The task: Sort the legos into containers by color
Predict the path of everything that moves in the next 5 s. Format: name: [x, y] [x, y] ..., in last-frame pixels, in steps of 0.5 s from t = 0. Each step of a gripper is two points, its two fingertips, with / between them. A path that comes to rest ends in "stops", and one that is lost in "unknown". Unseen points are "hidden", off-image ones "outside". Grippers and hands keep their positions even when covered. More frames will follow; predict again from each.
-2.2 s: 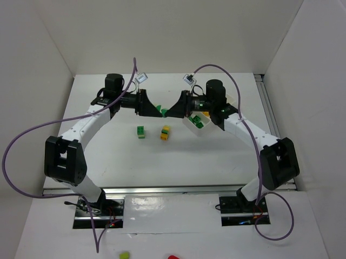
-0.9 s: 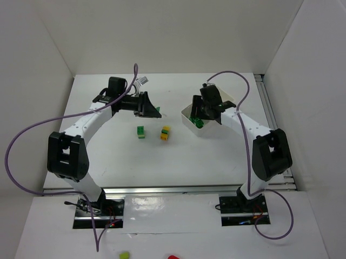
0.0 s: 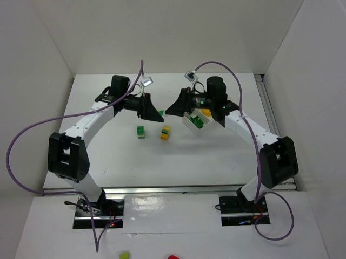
green square brick: [161, 114] [159, 113] [160, 112] [164, 112] [166, 112] [167, 113] [171, 114] [188, 114] [196, 114] stops
small lime brick: hidden hidden [157, 111] [160, 111] [162, 111] [163, 111] [163, 110] [158, 104] [164, 99] [182, 93] [209, 89]
robot's left gripper: [163, 119]/[163, 120] [163, 120]/[163, 121] [163, 119]/[163, 121] [158, 116]/[160, 117] [157, 112]/[159, 114] [162, 114]/[163, 115] [161, 113]/[162, 113] [157, 109]/[159, 108] [161, 106]/[164, 106] [178, 98]/[181, 98] [209, 93]/[211, 92]
robot's right gripper: [165, 112]/[170, 109] [159, 112]/[161, 110] [159, 111]/[161, 110] [166, 108]/[168, 107] [168, 109]/[170, 107] [167, 109]/[169, 108] [171, 110]/[174, 109] [191, 109]/[196, 109] [197, 112]/[203, 113] [198, 107]/[212, 110] [234, 99]/[247, 108]

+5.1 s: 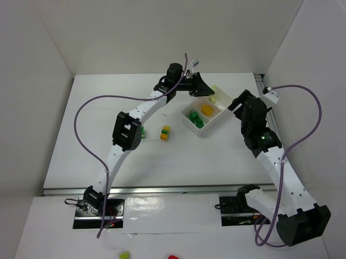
small lime brick: [213, 89] [219, 91] [222, 95] [222, 108] [222, 108] hidden hidden hidden hidden hidden hidden
wide green brick: [141, 137] [141, 137] [141, 137] [141, 137] [141, 137] [141, 137] [141, 137] [145, 128] [154, 116] [163, 108] [164, 107]
wide lime brick: [141, 134] [141, 134] [141, 134] [141, 134] [141, 134] [141, 134] [141, 135] [144, 127] [151, 115] [159, 107] [159, 106]
green curved brick: [141, 130] [141, 130] [141, 130] [141, 130] [141, 130] [141, 130] [140, 130] [142, 123] [148, 112] [154, 105] [154, 104]
robot's left gripper: [211, 94]/[213, 93] [221, 93]/[224, 92] [220, 97]/[224, 97] [219, 96]/[227, 95] [193, 98]/[207, 100] [131, 118]/[148, 117] [129, 131]/[144, 131] [136, 132]/[141, 131] [144, 106]/[148, 106] [153, 109]/[155, 109] [154, 109]/[155, 109]
robot's right gripper: [235, 100]/[249, 109] [235, 100]/[248, 109] [235, 100]/[248, 110] [235, 101]/[248, 110] [233, 100]/[246, 109] [220, 106]/[234, 113] [218, 107]/[231, 114] [217, 108]/[230, 114] [190, 112]/[199, 113] [172, 108]/[176, 104] [162, 109]/[163, 107]

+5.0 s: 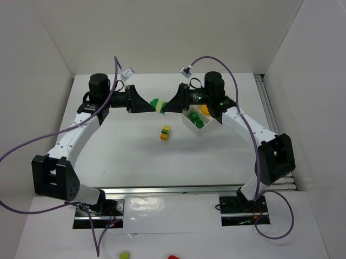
wide green brick: [164, 107] [165, 108] [180, 112] [198, 116] [196, 118] stops
wide lime brick: [159, 106] [156, 104] [153, 103] [154, 107] [159, 108] [163, 109] [164, 110] [179, 108] [206, 104] [220, 103] [223, 106]
green curved brick: [154, 104] [151, 102] [148, 101] [149, 105] [155, 106] [158, 106] [160, 107] [156, 104] [160, 106] [177, 111] [186, 110]
robot's left gripper: [154, 109]/[155, 109] [152, 107]/[153, 107] [147, 105]/[148, 105] [149, 113]/[152, 112] [153, 111]/[156, 111] [158, 111]/[159, 111] [159, 112]/[160, 112] [152, 106]/[153, 106] [157, 110]/[159, 110] [172, 121]/[176, 120] [188, 114]/[193, 115]
robot's right gripper: [162, 109]/[163, 107] [164, 109]/[166, 107] [179, 110]/[184, 111] [198, 115]/[205, 116] [191, 107]/[203, 107] [167, 109]/[172, 105] [163, 108]/[165, 106] [178, 105]/[182, 105] [213, 97]/[219, 99] [217, 93]/[226, 96] [222, 95]/[234, 100]

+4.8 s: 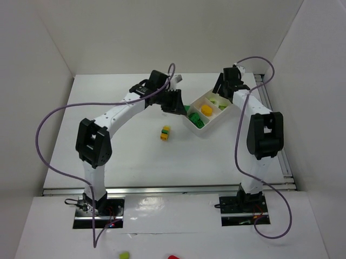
green curved brick: [186, 110] hidden [194, 116] stops
lime rounded brick: [167, 127] [167, 127] [167, 127] hidden hidden hidden [167, 110] [170, 114] [169, 114] [173, 112] [201, 103]
yellow brick with black stripes: [166, 129] [166, 129] [166, 129] hidden hidden hidden [165, 113] [168, 118] [167, 118] [166, 117] [164, 114]
thin green plate: [165, 132] [165, 132] [165, 132] [165, 132] hidden hidden [166, 118] [168, 124] [167, 124] [167, 123] [165, 120]
yellow brick: [164, 137] [164, 137] [164, 137] [164, 137] [164, 137] [163, 134] [162, 121] [163, 125] [162, 125] [162, 124] [160, 122]
robot's left gripper: [181, 114]/[185, 114] [193, 118]/[198, 119] [186, 116]/[197, 120] [159, 125]/[175, 129] [158, 132]/[171, 134] [161, 135]/[167, 137] [162, 118]/[166, 120] [167, 124]/[168, 126] [166, 124]/[167, 126] [166, 123]/[167, 125] [164, 121]/[165, 122]
robot's right gripper: [217, 91]/[229, 96] [232, 97]/[245, 103] [232, 104]/[245, 111] [231, 104]/[244, 111] [230, 105]/[243, 111] [225, 106]/[238, 111] [193, 109]/[201, 106] [174, 113]/[180, 107] [168, 115]/[170, 111] [170, 111]/[171, 109] [198, 94]/[204, 95]

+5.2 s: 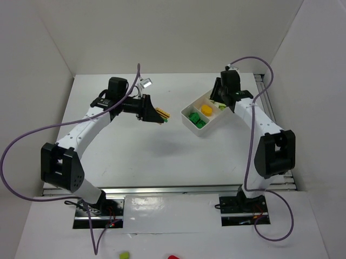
lime rounded brick: [214, 98] [222, 100] hidden hidden hidden hidden hidden hidden hidden hidden hidden
yellow brick with black stripes: [163, 113] [162, 113] [164, 115] [166, 118] [165, 118] [169, 117] [165, 117] [164, 119] stops
thin green plate: [164, 119] [163, 119] [165, 121] [167, 124] [166, 124] [170, 124] [165, 123] [164, 125] stops
robot's left gripper: [162, 120]/[163, 120] [161, 119]/[163, 120] [162, 122]/[163, 123] [165, 125]/[166, 126] [165, 125]/[166, 126] [168, 124]/[169, 126] [165, 123]/[165, 124] [163, 125]/[164, 127] stops
robot's right gripper: [212, 96]/[217, 98] [218, 96]/[224, 98] [205, 90]/[215, 92] [165, 112]/[170, 106] [163, 119]/[164, 116] [171, 116]/[173, 114] [180, 109]/[185, 107] [169, 119]/[171, 115] [169, 120]/[171, 115] [168, 124]/[169, 118] [165, 126]/[165, 121]

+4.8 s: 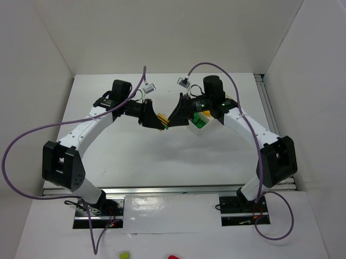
yellow brick with black stripes: [163, 119] [163, 120] [168, 117] [196, 103] [210, 108] [204, 109] [202, 109] hidden hidden hidden hidden
thin green plate: [164, 126] [165, 127] [167, 126] [166, 127] [164, 121] [165, 120] [168, 119] [169, 123] [167, 123] [166, 126] [167, 140]
yellow brick: [159, 127] [160, 128] [163, 127] [161, 128] [159, 123] [160, 122] [164, 121] [164, 125] [163, 125] [162, 128] [164, 141]
robot's left gripper: [164, 126]/[164, 127] [164, 126]/[165, 128] [166, 125]/[167, 128] [164, 127]/[165, 129] [160, 121]/[164, 122] [161, 120]/[164, 120] [166, 120]/[168, 121] [168, 123]/[168, 125] [167, 123]/[168, 125] [167, 125]/[167, 127] [165, 141]/[167, 142]
robot's right gripper: [167, 125]/[168, 120] [164, 125]/[165, 122] [169, 122]/[170, 119] [194, 105]/[199, 105] [209, 111]/[214, 112] [203, 104]/[213, 106] [190, 101]/[198, 100] [171, 126]/[174, 119] [167, 131]/[169, 126] [166, 130]/[168, 127] [168, 146]/[171, 144]

